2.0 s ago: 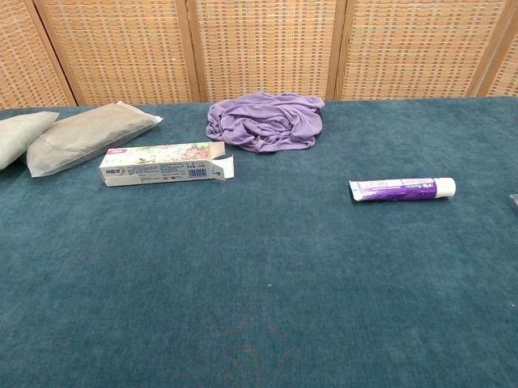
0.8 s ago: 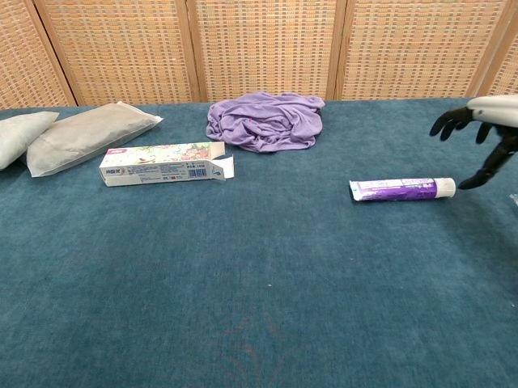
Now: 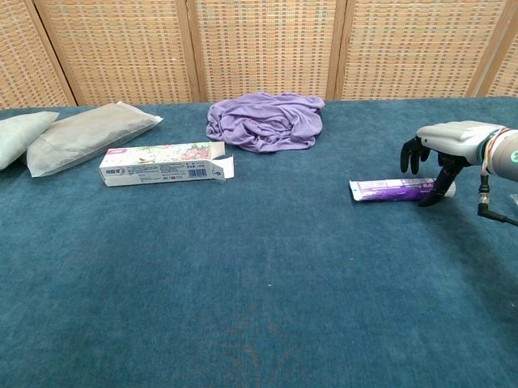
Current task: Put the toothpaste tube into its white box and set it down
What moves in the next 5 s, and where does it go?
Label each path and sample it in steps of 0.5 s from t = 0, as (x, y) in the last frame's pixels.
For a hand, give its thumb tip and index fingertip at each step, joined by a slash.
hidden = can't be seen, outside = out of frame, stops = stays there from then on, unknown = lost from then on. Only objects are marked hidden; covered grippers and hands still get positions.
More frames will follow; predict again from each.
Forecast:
purple toothpaste tube: (402, 189) (402, 189) (404, 179) (439, 156) (479, 145) (487, 135) (497, 129) (489, 79) (459, 24) (414, 0) (366, 0)
white floral toothpaste box: (164, 164) (164, 164) (164, 164) (164, 164) (164, 164) (164, 164) (169, 164) (197, 121) (246, 107) (282, 102) (296, 88)
left robot hand: outside outside outside outside (120, 171)/(157, 106) (142, 188)/(172, 128) (162, 183)/(174, 142) (188, 150)/(198, 97) (237, 141)/(242, 82) (276, 138)/(272, 80) (292, 124)/(283, 64)
right robot hand: (420, 205)/(404, 171) (416, 200)/(407, 178) (414, 188)/(409, 167) (451, 167)/(446, 143) (498, 158)/(491, 131) (504, 147)/(498, 120) (513, 137)/(508, 112) (512, 90)/(504, 59) outside outside outside

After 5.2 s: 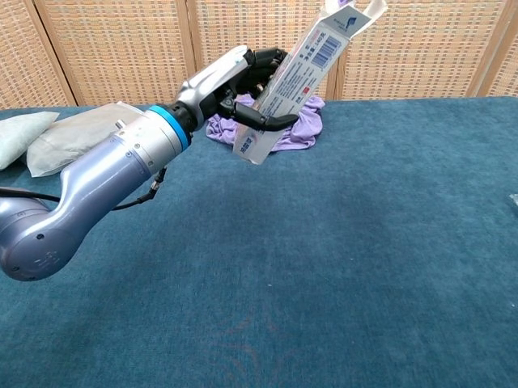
purple toothpaste tube: (346, 1) hidden hidden (370, 0) (369, 1) (362, 3) (352, 4) hidden hidden hidden hidden
white floral toothpaste box: (301, 81) (290, 54) (295, 64) (293, 69) (294, 70) (299, 67) (306, 64) (285, 51) (248, 110) (212, 174) (203, 195)
left robot hand: (297, 118)/(287, 56) (294, 91)/(284, 25) (295, 99)/(287, 32) (290, 103)/(284, 36) (289, 105)/(286, 37) (293, 103)/(290, 35) (299, 102)/(295, 34) (289, 86)/(278, 19) (237, 142)/(248, 82) (192, 189)/(222, 135) (116, 165)/(149, 93)

